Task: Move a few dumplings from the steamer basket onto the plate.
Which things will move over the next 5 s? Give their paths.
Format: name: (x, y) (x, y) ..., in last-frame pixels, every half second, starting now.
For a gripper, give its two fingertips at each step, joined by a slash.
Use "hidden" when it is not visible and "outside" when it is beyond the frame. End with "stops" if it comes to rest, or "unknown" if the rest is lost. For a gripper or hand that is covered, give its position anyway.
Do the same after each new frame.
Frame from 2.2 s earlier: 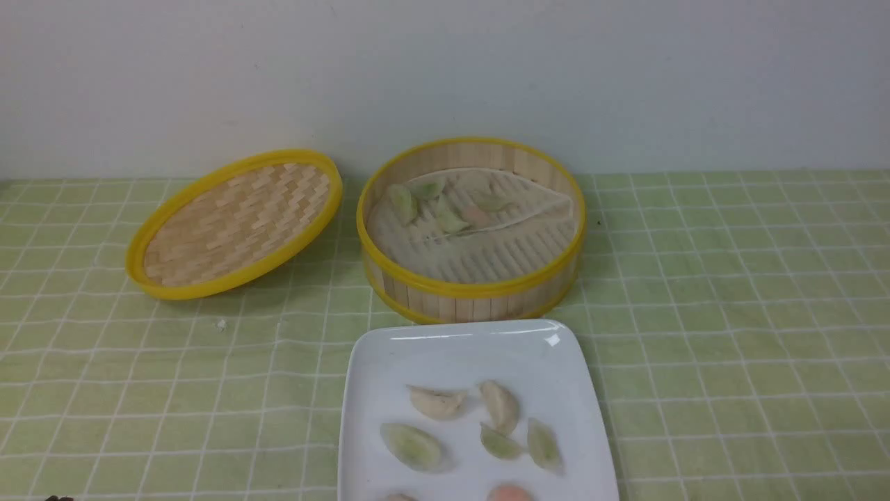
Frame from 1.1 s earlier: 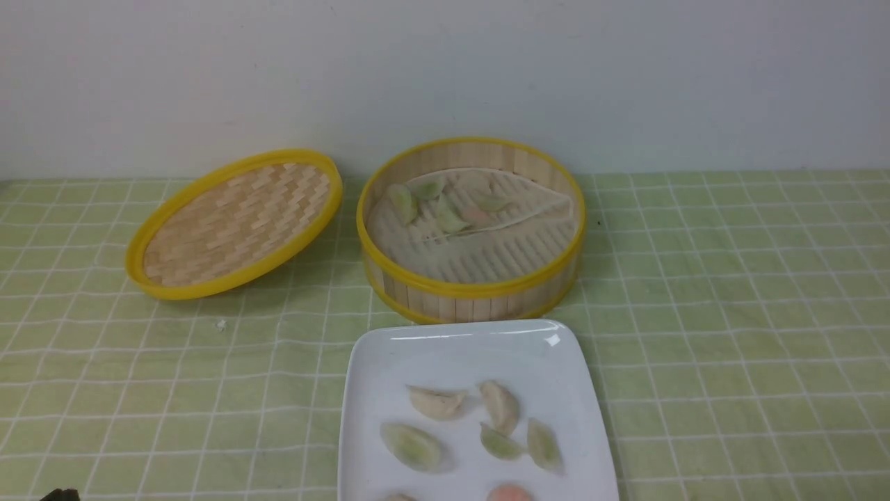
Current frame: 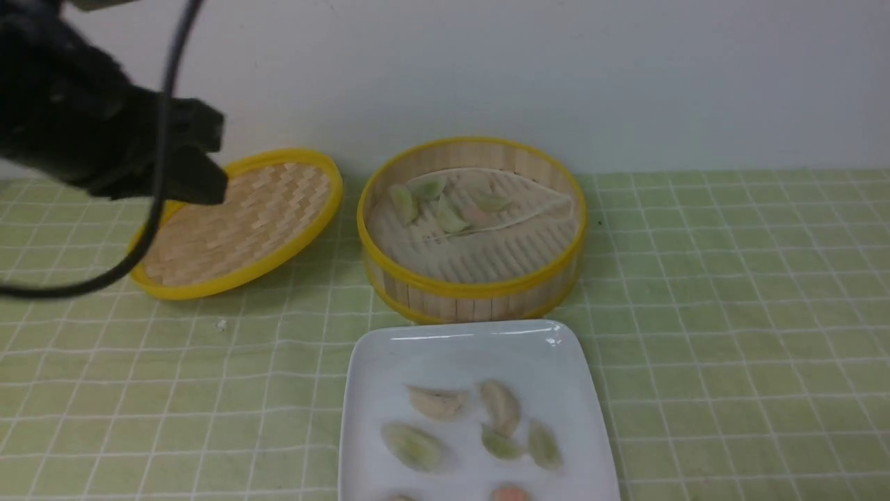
green dumpling: (403, 205) (403, 205) (403, 205) (403, 205) hidden (389, 141) (385, 247) (392, 361) (411, 371) stops
robot's left gripper: (223, 188)/(223, 188) (384, 198)/(384, 198) (399, 215)/(404, 217) (391, 187)/(424, 201) (400, 206)/(413, 211) (391, 107)/(406, 114) (372, 299)/(389, 306) (389, 353)/(405, 360) (398, 261)/(443, 279) (433, 162)/(476, 172) (425, 207)/(464, 218)

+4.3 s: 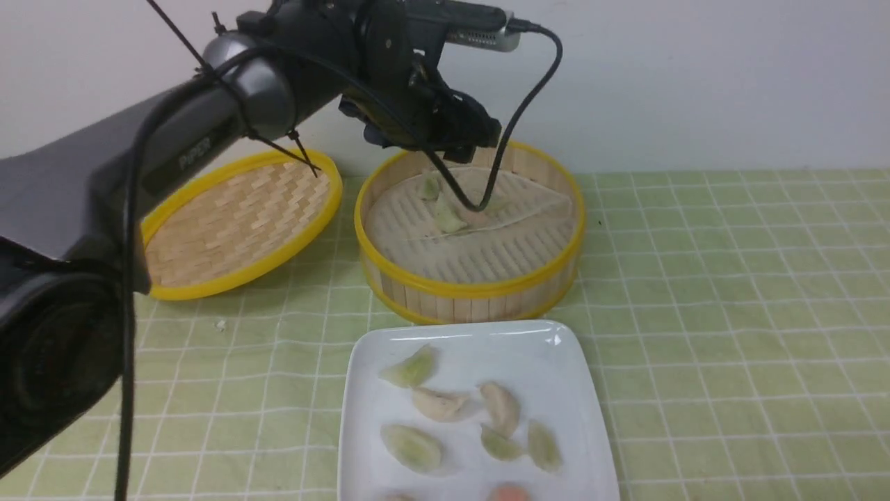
green dumpling: (448, 217) (448, 217) (448, 217) (417, 191) (423, 212) (444, 366) (458, 363) stops
robot's left gripper: (423, 143)/(469, 153) (424, 201)/(464, 212) (430, 214)/(460, 222) (420, 185)/(435, 190) (412, 208)/(429, 214) (444, 347)/(460, 355) (442, 326)/(481, 346) (451, 133)/(451, 133) (184, 91)/(184, 91) outside (65, 419)/(65, 419)

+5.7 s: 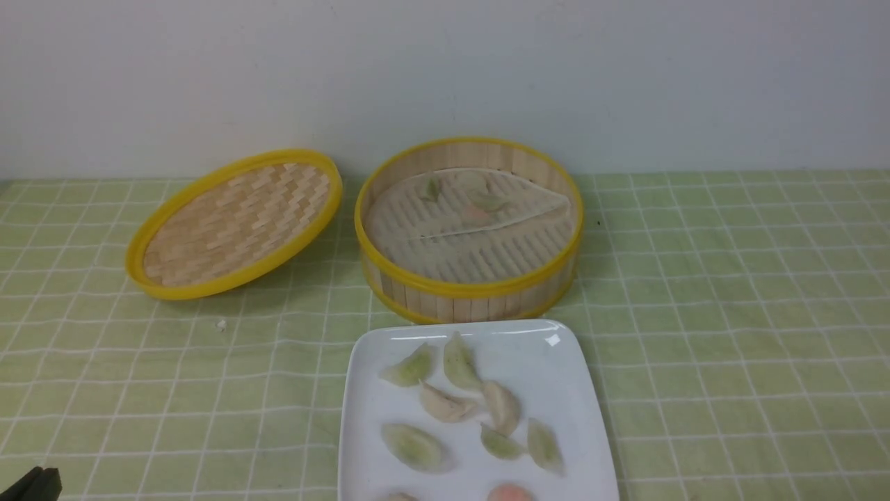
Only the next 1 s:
robot's left gripper: (55, 483)/(55, 483) outside outside

